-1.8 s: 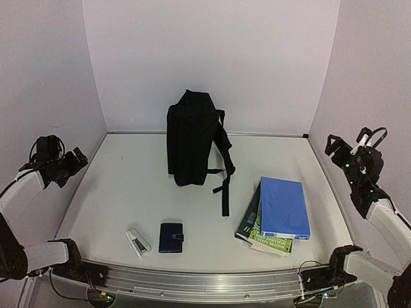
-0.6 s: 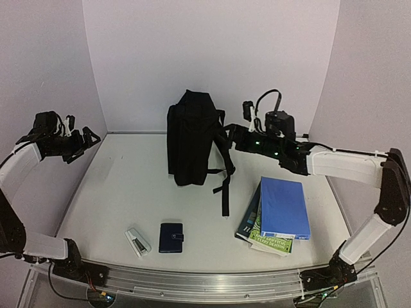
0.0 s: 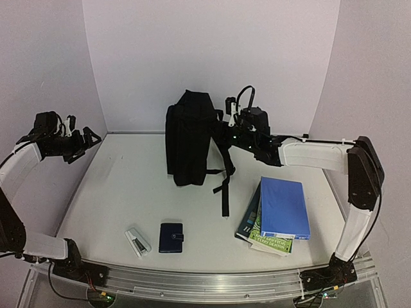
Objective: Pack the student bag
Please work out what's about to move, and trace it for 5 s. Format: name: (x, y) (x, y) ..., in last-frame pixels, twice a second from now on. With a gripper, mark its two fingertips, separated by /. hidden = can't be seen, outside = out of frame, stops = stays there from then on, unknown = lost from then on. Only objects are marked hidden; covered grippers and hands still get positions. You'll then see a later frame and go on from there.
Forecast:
black backpack: (192, 139) (200, 144) (183, 157) (161, 167) (160, 166) (161, 167) (165, 167) (175, 168) (185, 169) (189, 169) (190, 169)
left gripper: (101, 140)/(85, 153) (103, 140)/(87, 154) (104, 141)/(88, 154) (120, 147)/(105, 159) (141, 156)/(127, 166) (142, 167)/(133, 175) (140, 173)/(130, 178) (137, 170)/(124, 175) (134, 166)/(117, 172) (142, 156)/(127, 167) (150, 158)/(142, 165)
right gripper: (210, 128)/(208, 133) (209, 130)/(208, 135) (174, 154)/(180, 164) (164, 159)/(169, 175) (184, 160)/(183, 173) (181, 181)/(181, 189) (189, 180)/(189, 186) (206, 164)/(209, 174) (223, 149)/(228, 162) (207, 140)/(209, 155) (186, 149)/(187, 162)

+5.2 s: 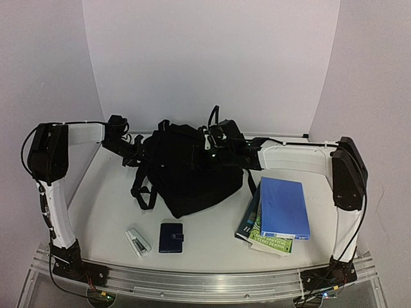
black backpack: (190, 169) (202, 178) (203, 180) (204, 181) stops
left gripper: (152, 161)/(147, 164) (163, 169)/(161, 170) (165, 170)/(162, 171) (166, 170)/(163, 171) (166, 170)/(163, 171) (166, 170)/(163, 171) (164, 171)/(161, 172) (163, 171)/(161, 172) (160, 170)/(156, 173) (149, 169)/(139, 178) (140, 170)/(125, 183)
right gripper: (182, 154)/(183, 166) (182, 160)/(184, 169) (181, 172)/(183, 177) (179, 173)/(180, 176) (179, 174)/(180, 176) (183, 176)/(183, 178) (190, 190)/(190, 192) (194, 201)/(194, 203) (192, 208)/(193, 211) (182, 227)/(185, 232) (174, 240)/(179, 249)

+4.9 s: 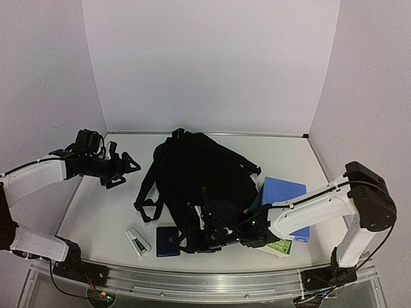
navy wallet with snap strap: (168, 241) (168, 241) (168, 240) (168, 221) (167, 201) (167, 182) (164, 172) (161, 166) (157, 168) (153, 172) (152, 178)
left gripper: (141, 169)/(126, 181) (137, 176)/(123, 189) (137, 174)/(124, 188) (140, 171)/(131, 182) (144, 167)/(138, 177) (147, 163)/(145, 171) (150, 159)/(148, 167) (153, 153)/(148, 164) (151, 158)/(148, 166) (150, 164)/(147, 168) (151, 171)/(148, 174)
right gripper: (174, 241)/(180, 248) (172, 240)/(175, 250) (173, 240)/(175, 246) (173, 224)/(175, 228) (173, 208)/(175, 209) (173, 192)/(174, 191) (172, 183)/(173, 181) (169, 176)/(170, 174) (169, 174)/(170, 178) (169, 174)/(170, 184) (167, 179)/(169, 188)

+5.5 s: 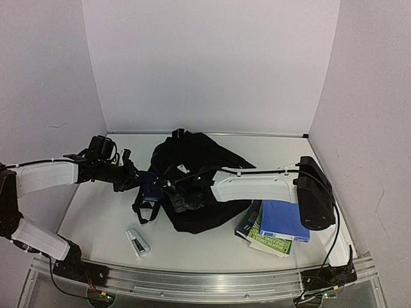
black backpack: (198, 183) (200, 180) (202, 176) (201, 177) (200, 178) (200, 178) (202, 177) stops
navy wallet with snap strap: (151, 186) (151, 187) (151, 189) (159, 186) (166, 183) (170, 186) (175, 186) (178, 181) stops
left gripper: (153, 178)/(150, 181) (152, 180)/(149, 182) (151, 181)/(148, 184) (156, 179)/(154, 182) (162, 177)/(159, 180) (167, 181)/(165, 183) (173, 181)/(171, 183) (176, 176)/(173, 179) (178, 176)/(175, 179) stops
right gripper: (164, 187)/(167, 191) (164, 185)/(167, 189) (166, 182)/(168, 185) (173, 181)/(175, 185) (180, 181)/(181, 184) (182, 181)/(183, 185) (185, 181)/(186, 184) (187, 180)/(188, 184) stops

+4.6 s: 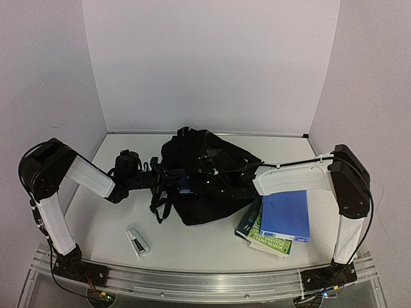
black backpack: (207, 176) (205, 178) (202, 181) (200, 183) (198, 184) (197, 185) (197, 185) (197, 185) (198, 185) (199, 185) (201, 182)
navy wallet with snap strap: (183, 182) (179, 182) (174, 184) (171, 187) (168, 191) (165, 190) (163, 184) (163, 181) (167, 184) (173, 186) (178, 185)
left gripper: (181, 176)/(179, 179) (179, 174)/(175, 178) (178, 171)/(171, 180) (175, 173)/(167, 183) (171, 178)/(162, 190) (168, 180)/(159, 191) (164, 181)/(159, 187) (164, 182)/(161, 185) (170, 186)/(168, 188) (177, 187)/(175, 190) (183, 186)/(180, 189)

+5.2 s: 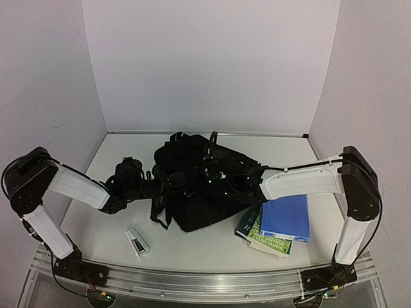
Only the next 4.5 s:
navy wallet with snap strap: (180, 185) (180, 188) (171, 186) (164, 186) (171, 204) (172, 195) (190, 143) (194, 130) (194, 143) (190, 178)
left gripper: (185, 185)/(182, 188) (183, 187)/(181, 190) (170, 185)/(168, 187) (160, 186)/(158, 188) (167, 203)/(169, 201) (170, 192)/(171, 189) (173, 153)/(174, 151) (181, 139)/(181, 137) (185, 149)/(185, 147) (179, 180)/(180, 177)
right gripper: (192, 180)/(193, 183) (197, 184)/(198, 187) (191, 178)/(193, 180) (184, 174)/(186, 174) (184, 187)/(185, 186) (184, 184)/(186, 182) (207, 142)/(208, 141) (211, 132)/(212, 131) (213, 136)/(218, 143) (202, 163)/(205, 166)

